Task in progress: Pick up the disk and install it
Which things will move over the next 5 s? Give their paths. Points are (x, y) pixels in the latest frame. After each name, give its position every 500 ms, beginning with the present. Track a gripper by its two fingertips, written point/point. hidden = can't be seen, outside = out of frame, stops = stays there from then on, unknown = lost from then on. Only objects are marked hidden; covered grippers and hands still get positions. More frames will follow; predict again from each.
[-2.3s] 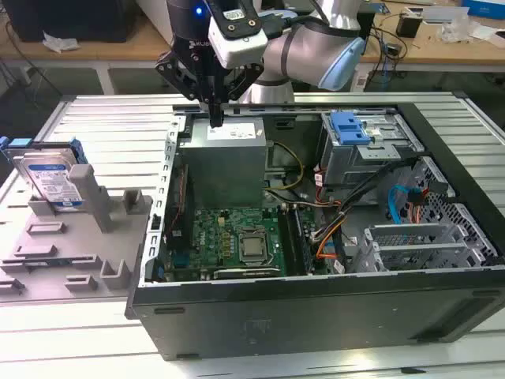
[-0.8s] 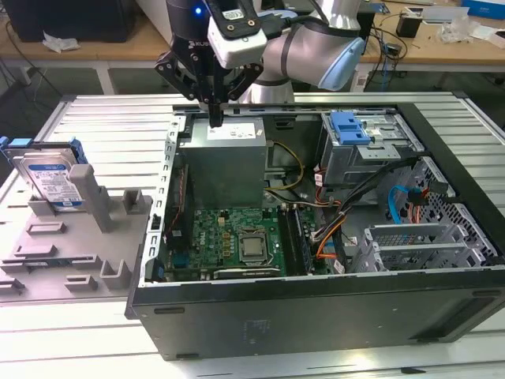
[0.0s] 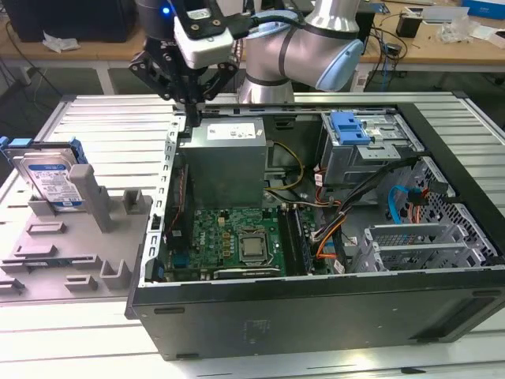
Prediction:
gripper: (197, 125)/(197, 125) (183, 126)/(183, 126) (170, 126)/(169, 126) (153, 126)/(153, 126) (141, 126)/(141, 126) (130, 125)/(129, 125) (116, 125)/(116, 125) (101, 124)/(101, 124) (87, 123)/(87, 123) (72, 122)/(71, 122) (58, 121)/(57, 121)

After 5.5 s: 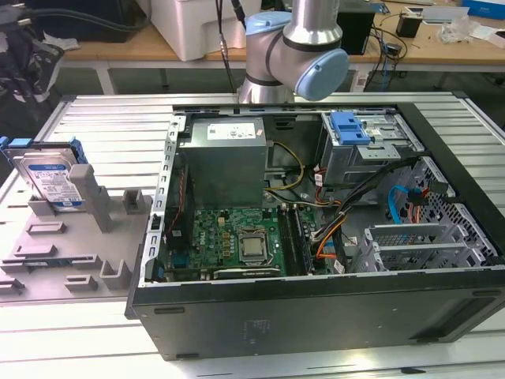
gripper: (44, 120)/(44, 120) (31, 119)/(31, 119) (25, 118)/(25, 118) (25, 118)/(24, 118) (25, 118)/(24, 118) (25, 118)/(24, 118) (25, 118)/(24, 118) (32, 118)/(17, 118) (32, 118)/(17, 118) (36, 117)/(12, 117) (36, 117)/(12, 117)

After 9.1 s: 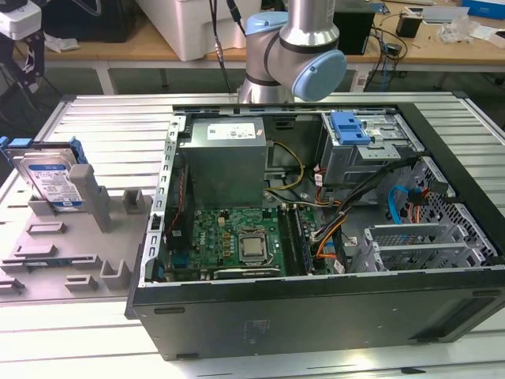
gripper: (33, 112)/(9, 122) (32, 112)/(8, 123) (31, 112)/(9, 124) (29, 112)/(9, 125) (27, 112)/(9, 126) (26, 113)/(10, 127) (24, 113)/(10, 127) stops

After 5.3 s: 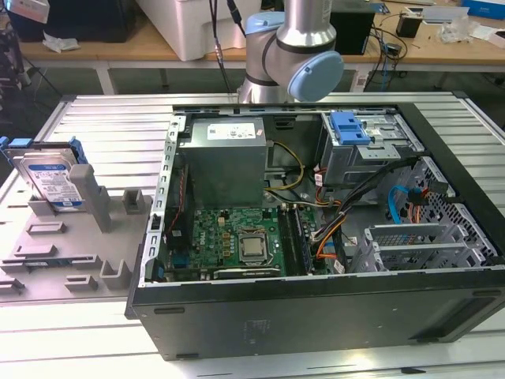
gripper: (19, 113)/(8, 126) (18, 114)/(7, 127) (17, 116)/(6, 129) (16, 117)/(5, 131) (17, 118)/(6, 132) (19, 120)/(8, 134) (21, 124)/(11, 138) (23, 128)/(13, 142) (25, 131)/(15, 146) (26, 133)/(16, 148) (26, 135)/(17, 150)

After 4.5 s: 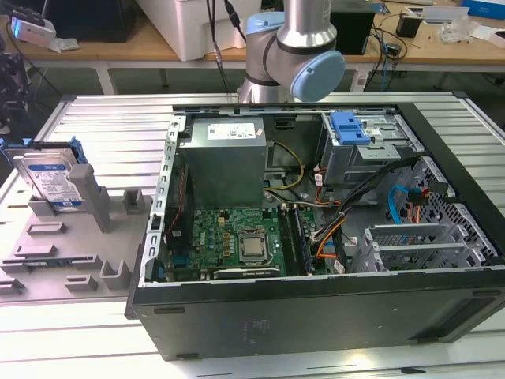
gripper: (26, 133)/(16, 148) (26, 135)/(17, 150) (27, 137)/(17, 152) (27, 139)/(18, 153) (28, 139)/(19, 154) (29, 141)/(20, 155) (30, 142)/(21, 157) (30, 144)/(22, 158) stops

